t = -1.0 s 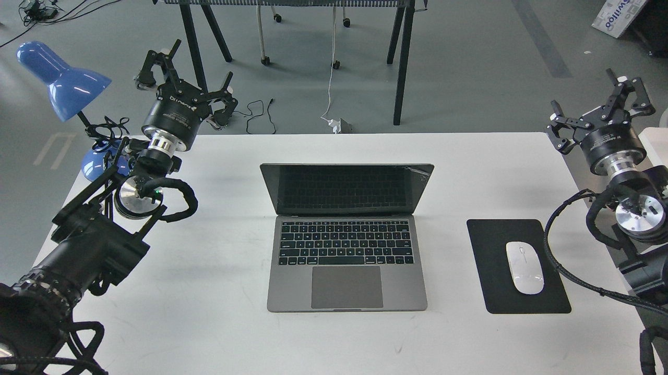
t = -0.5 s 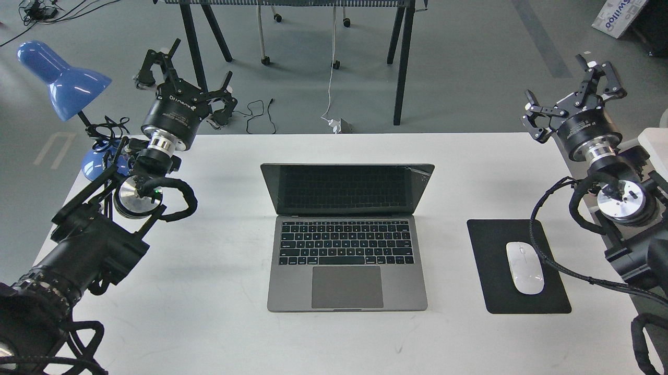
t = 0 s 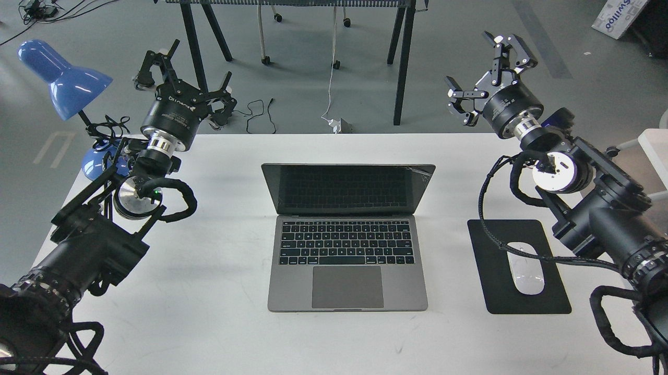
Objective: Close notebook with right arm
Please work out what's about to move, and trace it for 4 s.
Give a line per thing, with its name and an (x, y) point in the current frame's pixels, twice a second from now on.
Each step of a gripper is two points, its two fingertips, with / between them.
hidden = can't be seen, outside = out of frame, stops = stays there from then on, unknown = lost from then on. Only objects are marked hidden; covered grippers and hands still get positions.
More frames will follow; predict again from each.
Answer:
grey laptop: (348, 236) (348, 242) (348, 251) (347, 262) stops
robot's right gripper: (482, 36)/(447, 77) (420, 78)/(393, 120) (420, 114)/(397, 155) (399, 163)/(388, 204) (389, 205)/(385, 245) (390, 218)/(389, 257) (402, 185)/(396, 225) (510, 38)/(474, 81) unknown

